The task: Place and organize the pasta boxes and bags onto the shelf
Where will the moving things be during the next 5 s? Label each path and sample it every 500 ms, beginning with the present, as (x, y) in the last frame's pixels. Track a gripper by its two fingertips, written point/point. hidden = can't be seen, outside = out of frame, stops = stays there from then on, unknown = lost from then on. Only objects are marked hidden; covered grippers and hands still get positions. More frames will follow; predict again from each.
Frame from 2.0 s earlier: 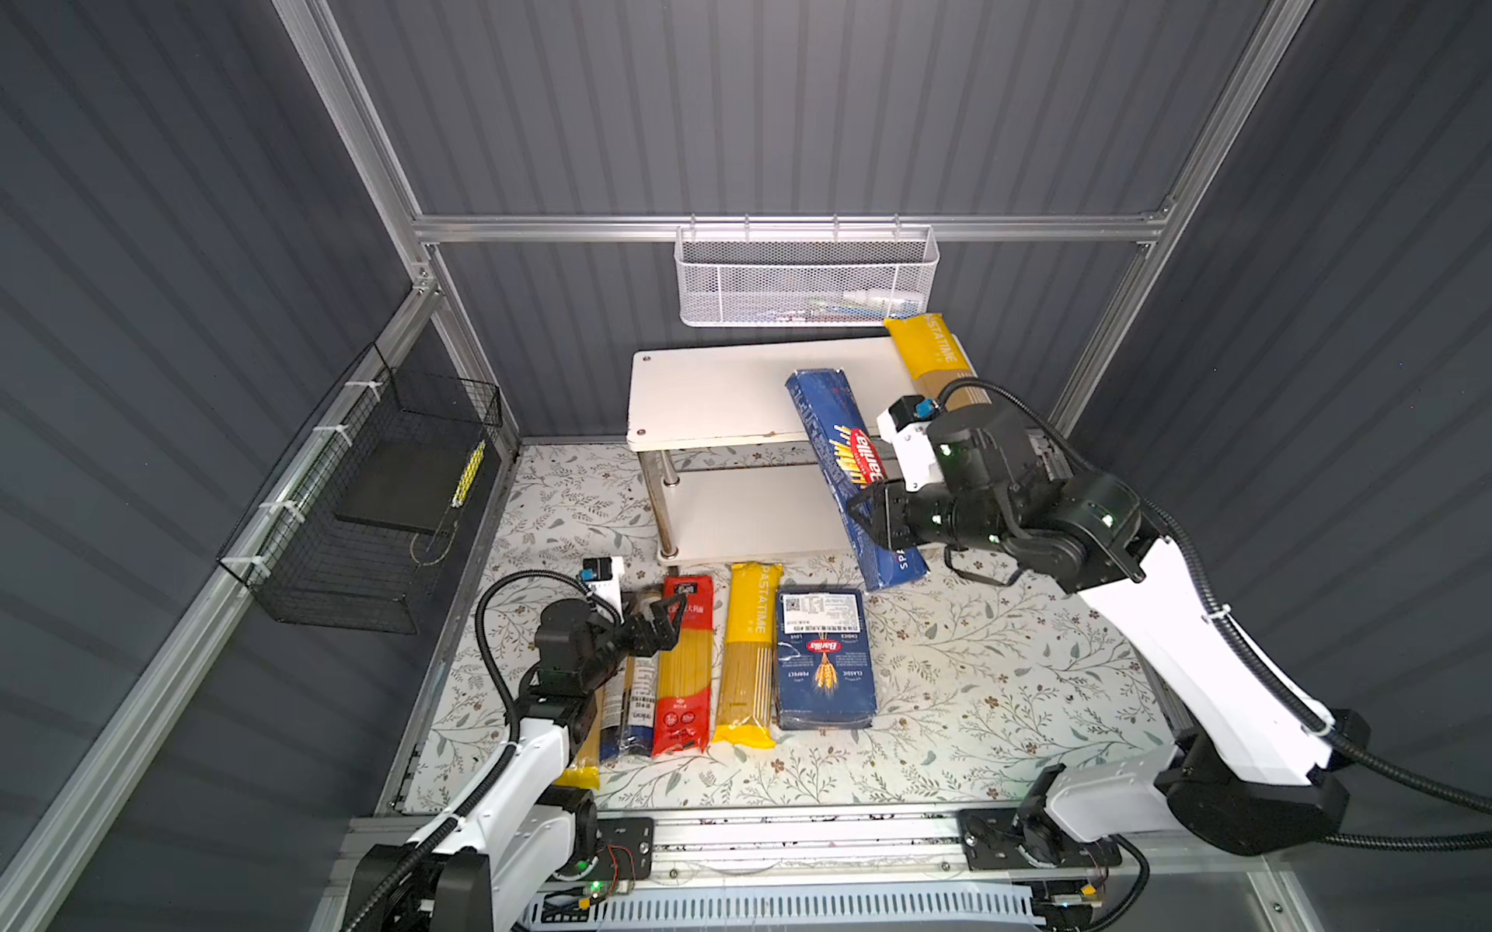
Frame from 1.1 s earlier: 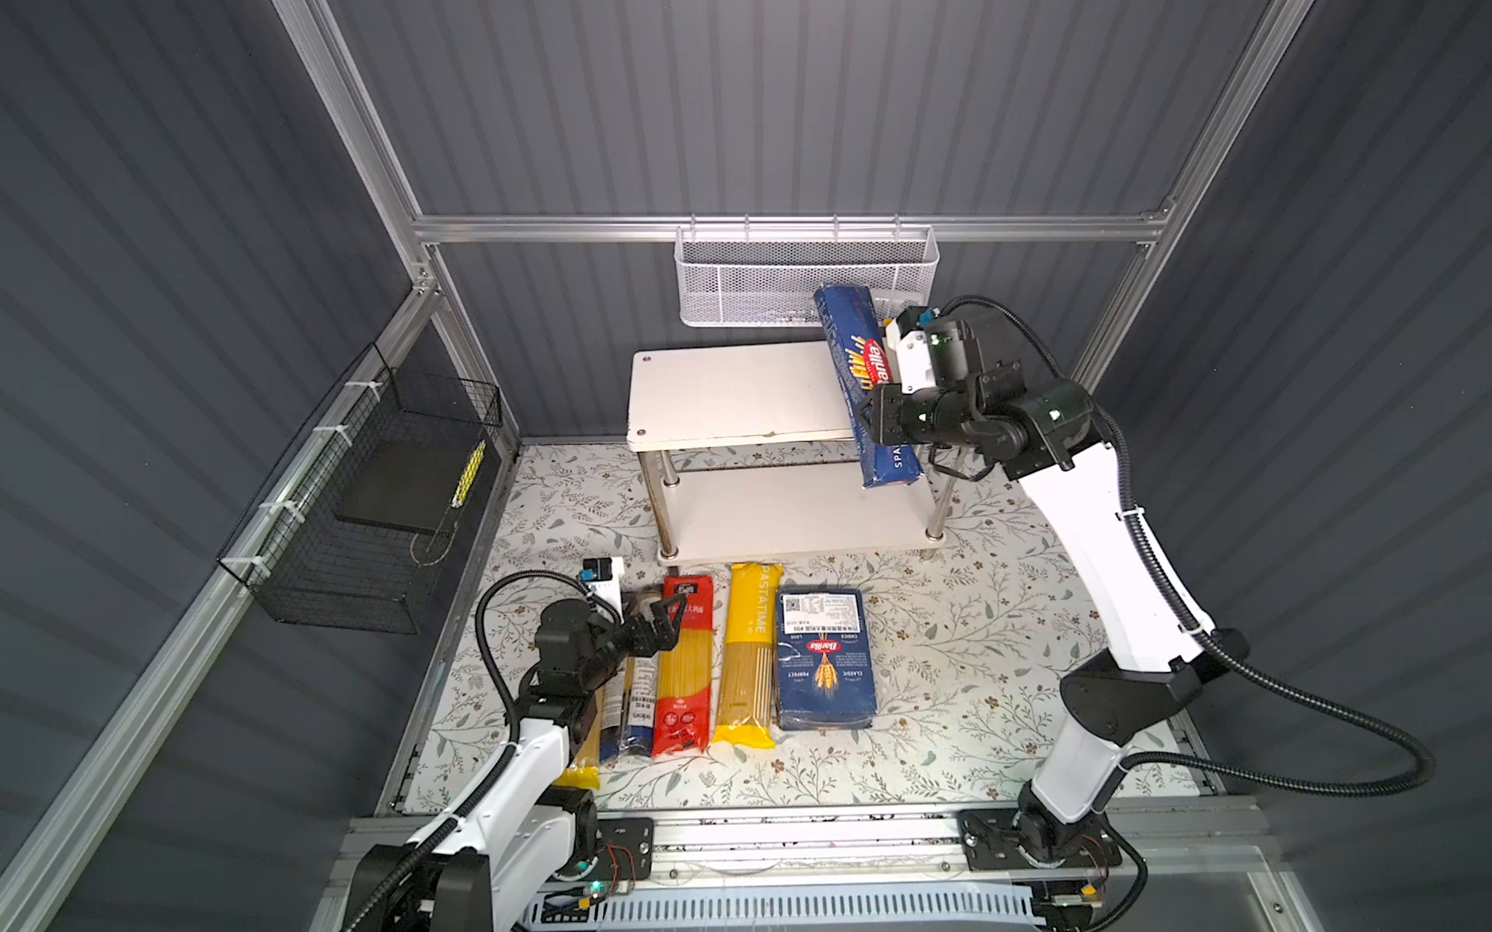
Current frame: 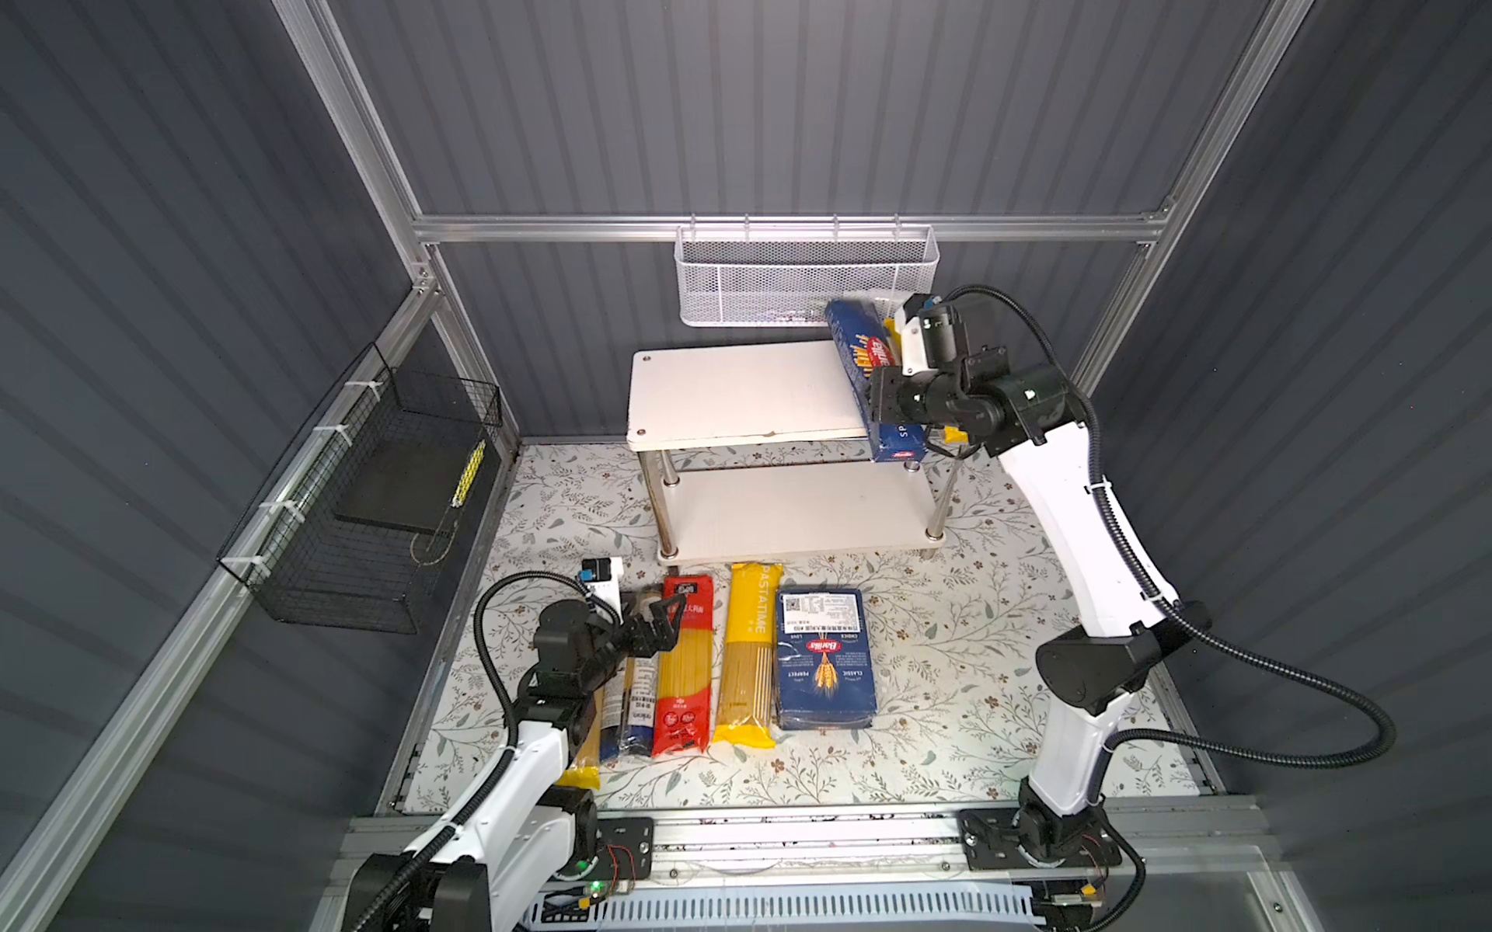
right gripper: (870, 384)/(881, 422) (870, 375)/(881, 412) (879, 360)/(889, 401) (872, 427)/(898, 475) (858, 463)/(888, 509) (844, 485)/(874, 529) (838, 485)/(869, 527) (830, 478)/(860, 519) (821, 484)/(850, 524) (827, 530)/(857, 572) (848, 606)/(870, 645)

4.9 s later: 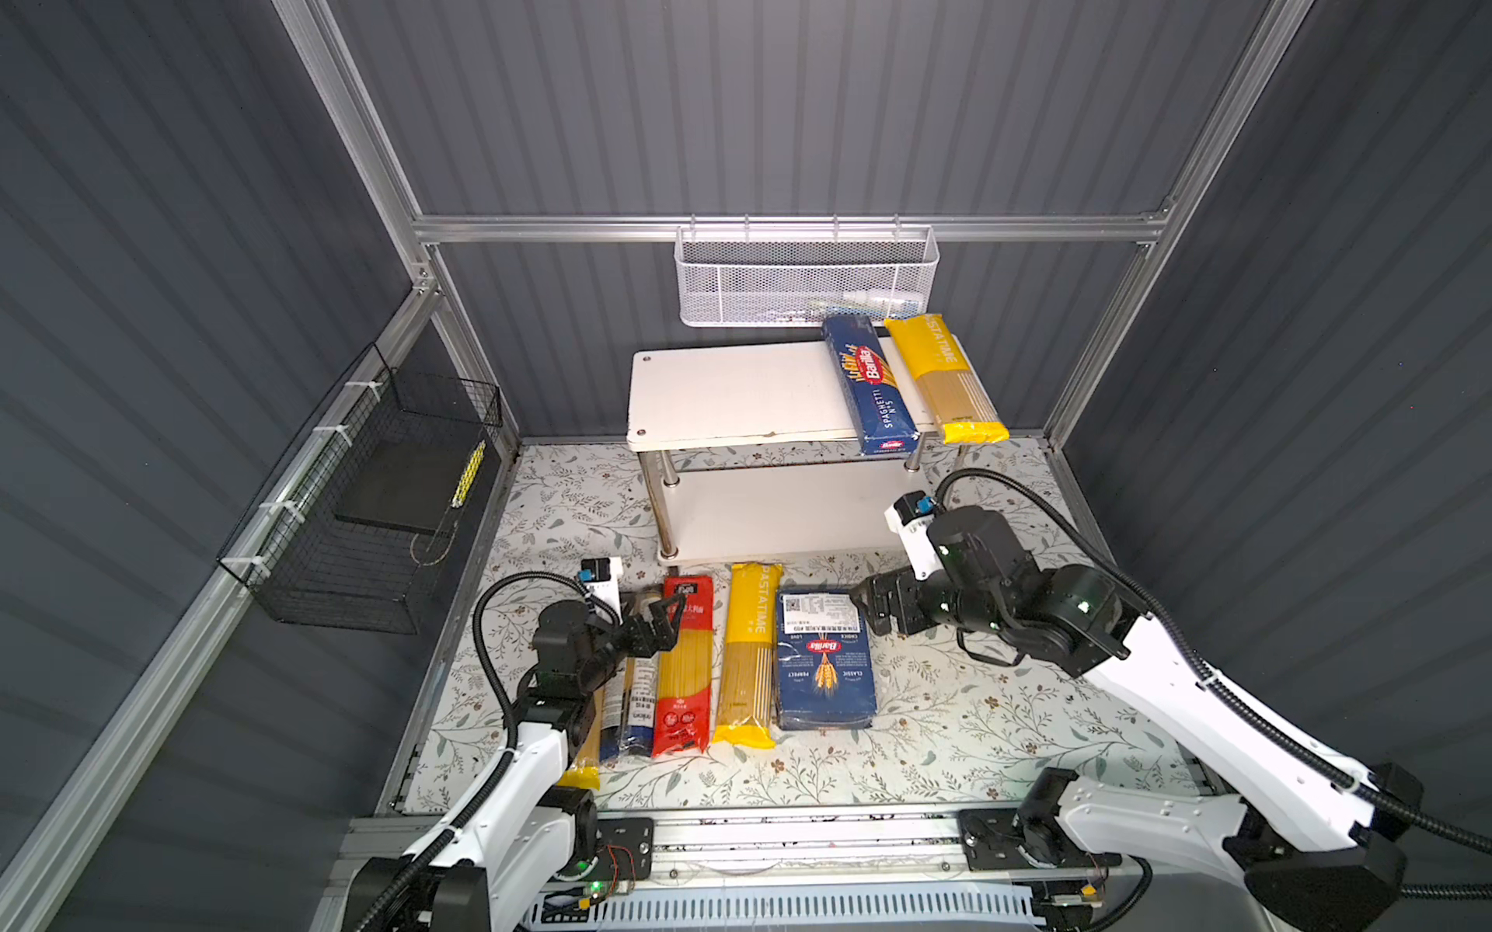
left gripper: (692, 589)/(676, 636) (702, 601)/(685, 645) (737, 617)/(715, 659) (784, 606)/(756, 642) (817, 603)/(786, 632) (836, 610)/(803, 636) (839, 623)/(805, 648) (835, 651)/(799, 675) (825, 665)/(792, 692) (814, 645)/(788, 680) (830, 638)/(804, 673)
right gripper: (851, 592)/(874, 631) (835, 662)/(856, 699) (807, 728)/(838, 755) (804, 750)/(835, 774) (807, 742)/(837, 767) (814, 722)/(842, 751) (833, 707)/(858, 739) (871, 687)/(893, 719) (873, 647)/(892, 680) (879, 634)/(898, 669) (893, 692)/(900, 725)

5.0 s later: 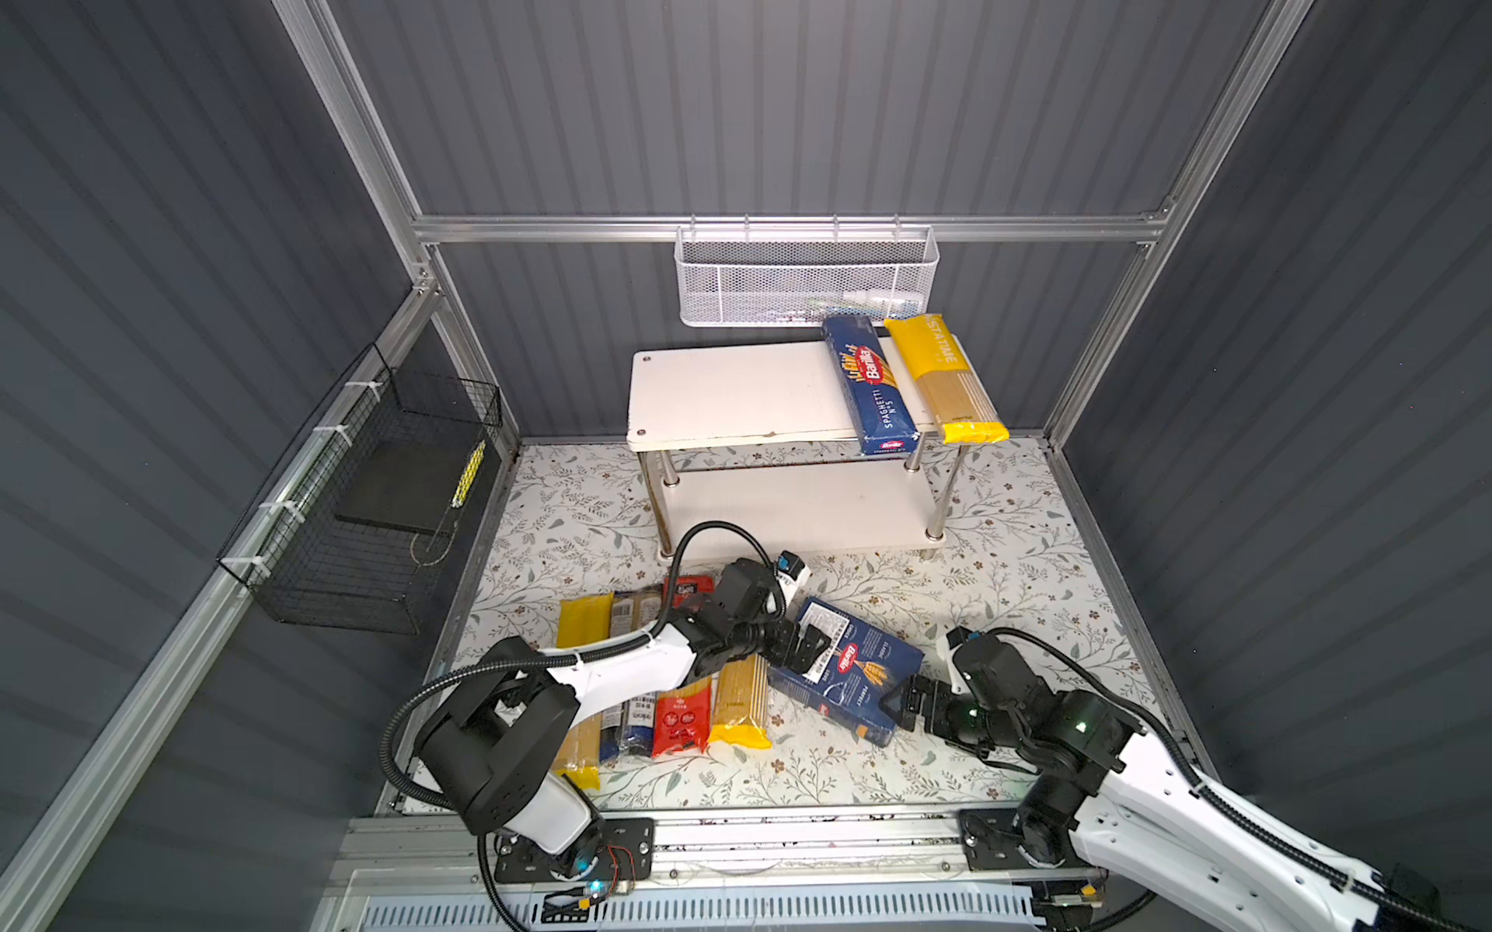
left gripper: (830, 638)/(804, 673) (825, 659)/(800, 687) (831, 660)/(805, 690) (836, 663)/(808, 693) (842, 668)/(814, 699) (852, 665)/(826, 699) (856, 661)/(830, 696) (857, 661)/(829, 694) (841, 668)/(813, 702) stops
right gripper: (893, 692)/(900, 725) (884, 697)/(895, 729) (877, 689)/(891, 722) (870, 686)/(885, 719) (883, 681)/(883, 715) (890, 683)/(888, 715) (888, 684)/(888, 715) (885, 678)/(883, 710) (873, 664)/(871, 697) (870, 655)/(867, 688) (866, 645)/(862, 679)

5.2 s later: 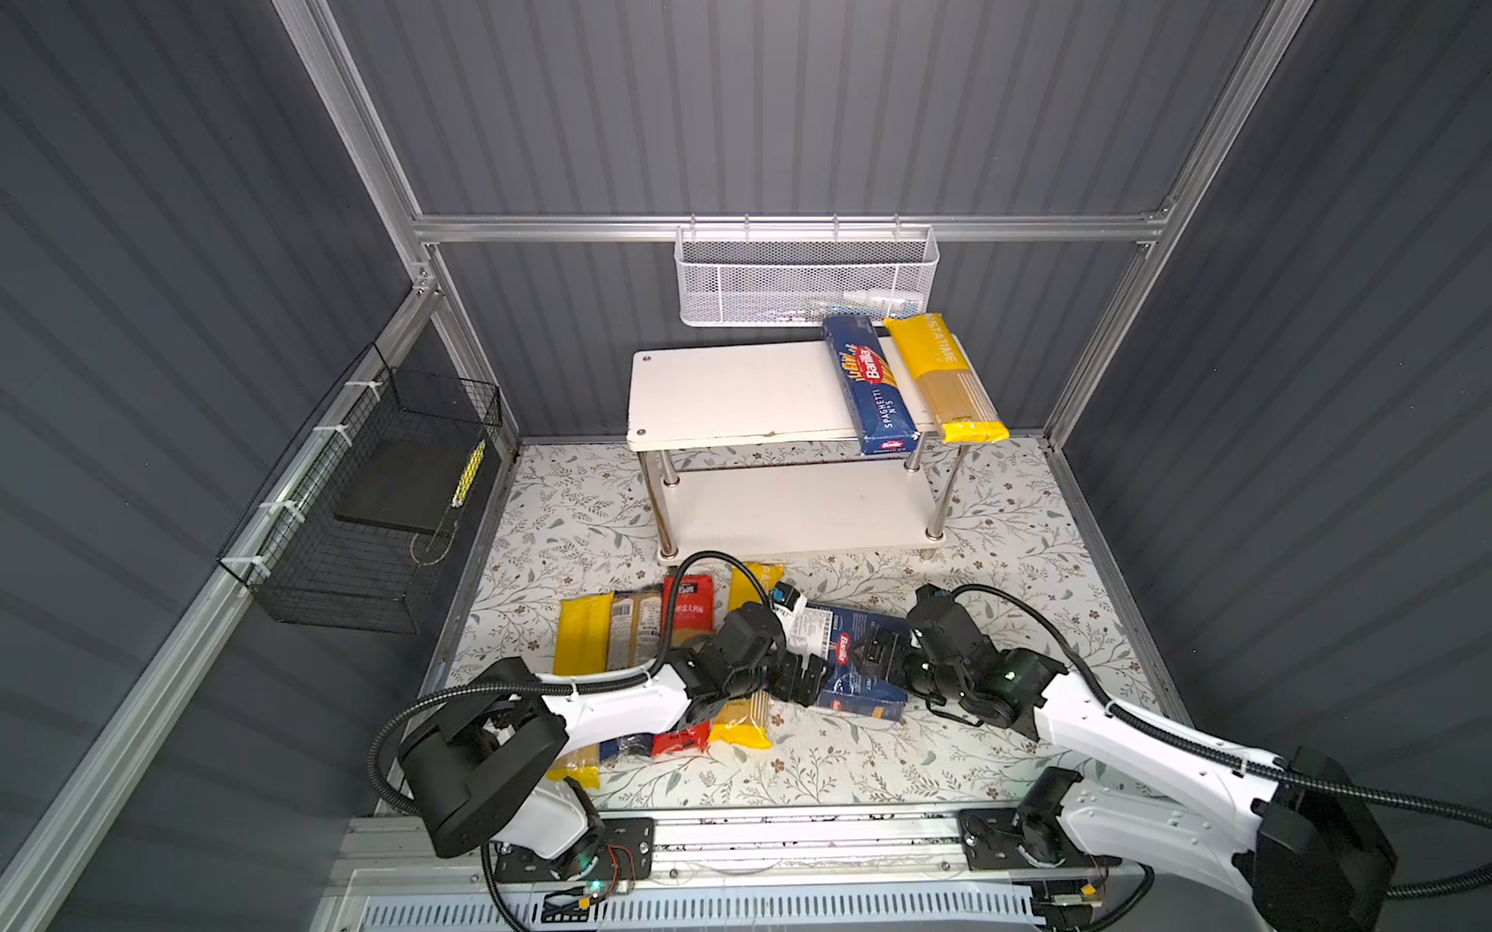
wide blue pasta box: (846, 659) (839, 652) (839, 652) (839, 651) (838, 648) (834, 637) (830, 626) (824, 611) (814, 591) (808, 571) (805, 551)
left gripper: (828, 664)/(811, 704) (830, 641)/(818, 678) (829, 638)/(817, 676) (828, 636)/(817, 673) (827, 632)/(815, 669) (824, 622)/(810, 661) (820, 612)/(805, 653) (815, 597)/(800, 641) (808, 575)/(794, 623) (805, 551)/(792, 606) (802, 533)/(788, 592)
right gripper: (865, 641)/(860, 676) (858, 636)/(858, 669) (860, 634)/(860, 668) (861, 633)/(861, 667) (861, 628)/(861, 663) (853, 610)/(853, 644) (844, 593)/(844, 626) (836, 578)/(836, 614) (829, 568)/(829, 610) (825, 556)/(825, 599) (821, 535)/(821, 580)

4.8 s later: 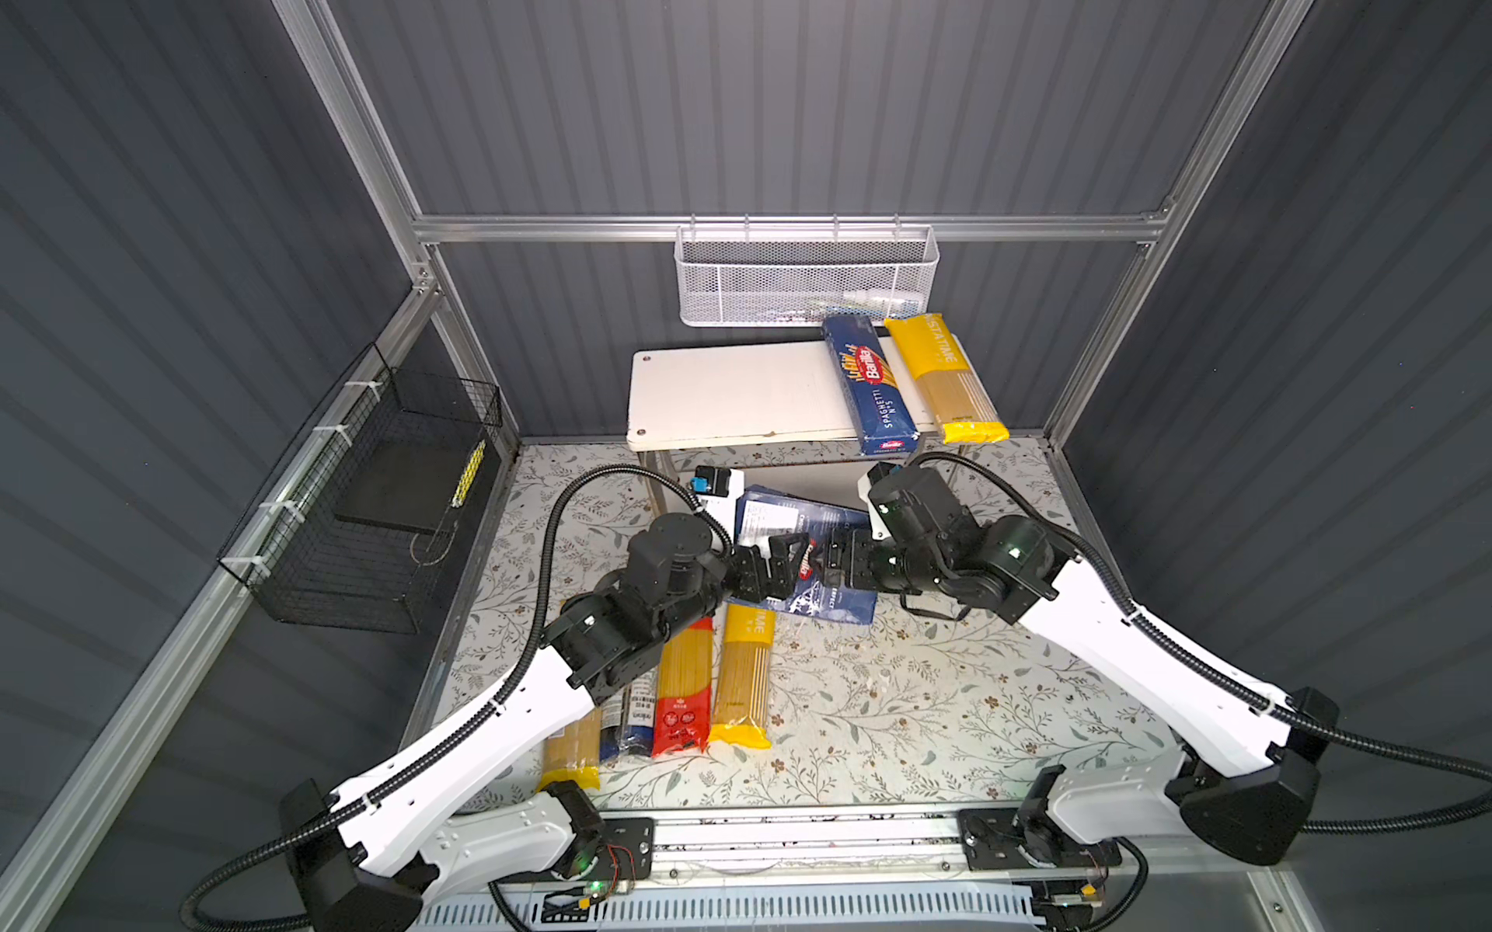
wide blue pasta box: (807, 557) (802, 543) (792, 514) (784, 483) (777, 451) (771, 424) (765, 401) (767, 392) (770, 382) stops
left gripper: (802, 538)/(790, 596) (802, 524)/(786, 585) (796, 497)/(778, 565) (791, 470)/(774, 541) (785, 444)/(771, 516) (782, 422)/(769, 488) (781, 403)/(769, 459) (773, 396)/(762, 452) (766, 388)/(754, 444) (759, 381)/(747, 437) (752, 376)/(740, 430)
right gripper: (821, 541)/(821, 585) (821, 527)/(821, 573) (813, 496)/(811, 546) (806, 464)/(804, 516) (800, 432)/(797, 485) (793, 405)/(791, 458) (786, 380)/(786, 433) (781, 356)/(785, 404) (776, 333)/(784, 375) (771, 315)/(783, 352) (768, 317)/(780, 355)

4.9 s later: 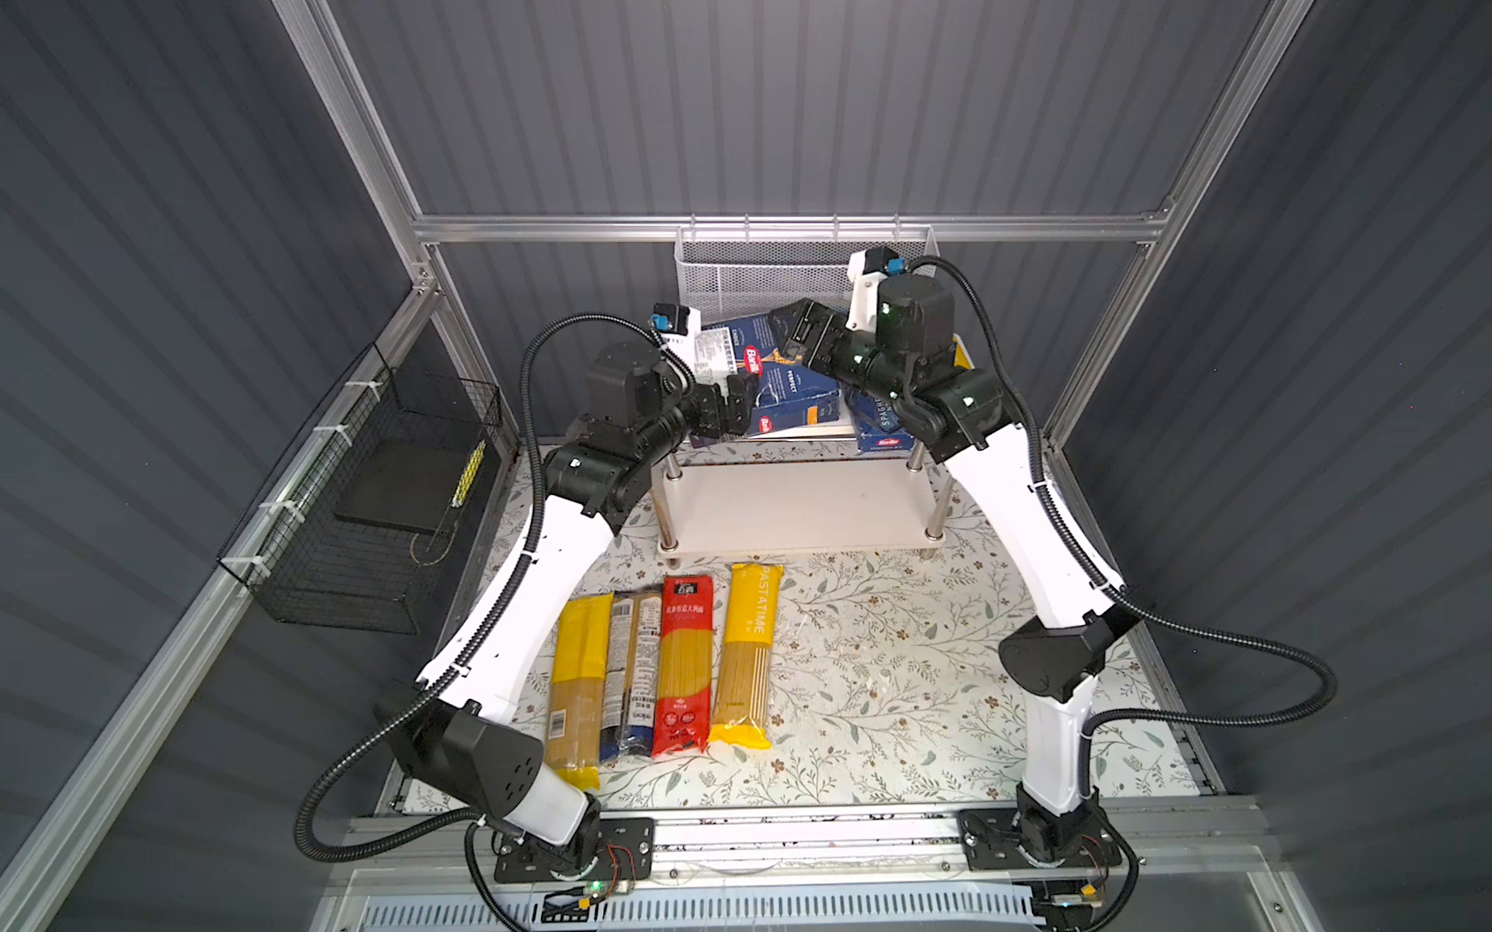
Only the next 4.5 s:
left gripper: (755, 377)/(744, 431) (737, 370)/(727, 424) (702, 349)/(697, 403) (629, 415)/(636, 459) (622, 485)/(633, 529) (635, 524)/(643, 567) (649, 548)/(653, 590) (656, 565)/(659, 607) (656, 580)/(656, 624) (655, 588)/(655, 634)
right gripper: (769, 315)/(781, 352) (765, 329)/(779, 366) (786, 331)/(809, 373) (711, 489)/(767, 531) (678, 509)/(730, 541) (669, 492)/(716, 521) (665, 482)/(710, 510) (663, 490)/(707, 518) (705, 579)/(734, 617) (725, 633)/(745, 671)

